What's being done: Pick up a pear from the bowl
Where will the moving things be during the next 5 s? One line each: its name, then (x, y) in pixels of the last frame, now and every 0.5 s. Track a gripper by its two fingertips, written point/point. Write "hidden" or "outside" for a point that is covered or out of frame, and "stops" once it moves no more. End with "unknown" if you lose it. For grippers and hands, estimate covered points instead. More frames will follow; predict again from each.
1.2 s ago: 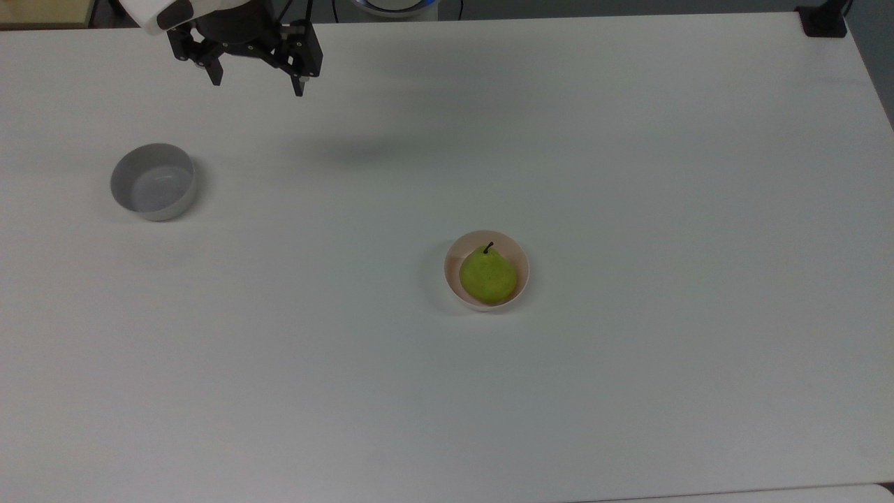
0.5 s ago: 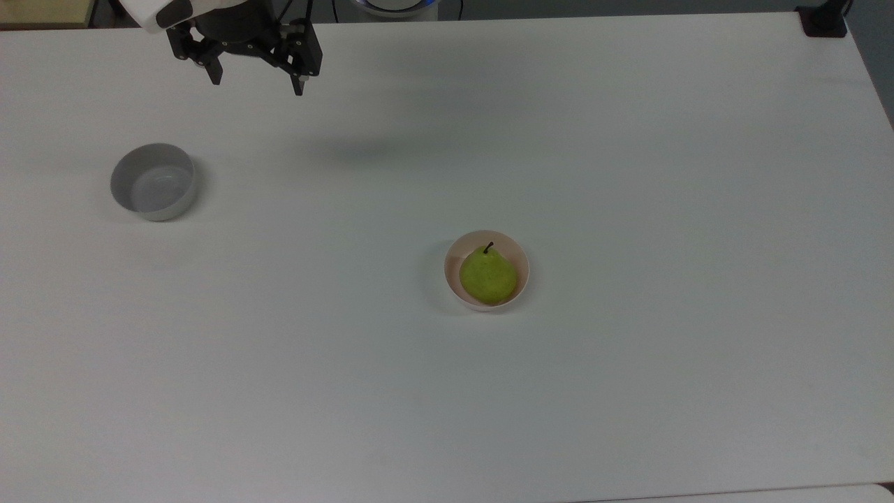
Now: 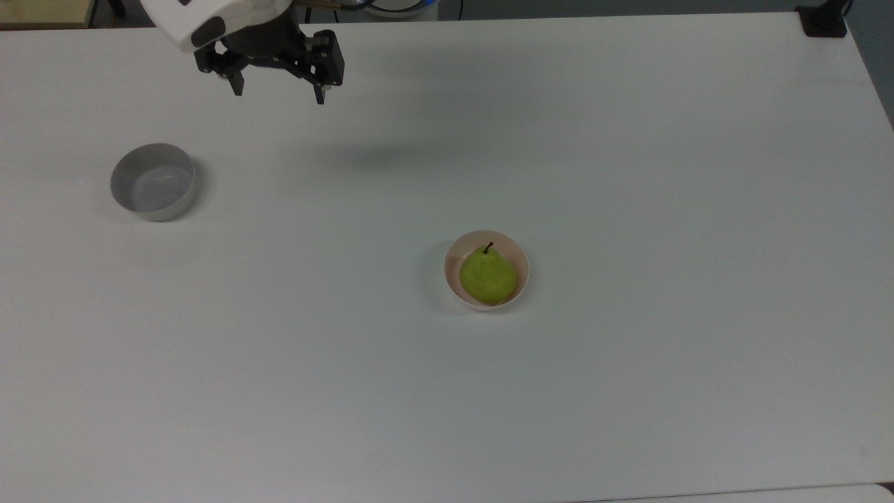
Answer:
green pear: (487, 275) (487, 275) (487, 275) (487, 275) (488, 276) (492, 277) (492, 277) (489, 263) (450, 213) (360, 156) (310, 163)
gripper: (247, 89)/(320, 96) (334, 127)/(407, 129) (456, 179)/(526, 184) (453, 227)/(515, 233) (468, 246)/(529, 252) (469, 255)/(529, 261) (473, 257)/(523, 263) (479, 257)/(532, 262) (430, 196)/(489, 201) (320, 143)/(379, 142) (288, 153)/(344, 151)

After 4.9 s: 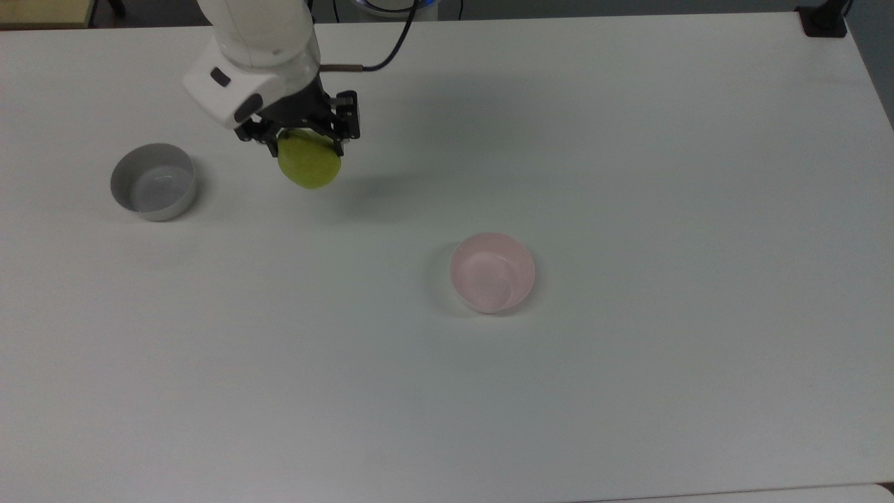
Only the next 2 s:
green pear: (309, 156) (319, 194) (331, 220) stops
gripper: (284, 147)/(341, 145) (297, 182)/(348, 180) (311, 205)/(360, 201) (306, 203)/(364, 199) (278, 155)/(345, 153)

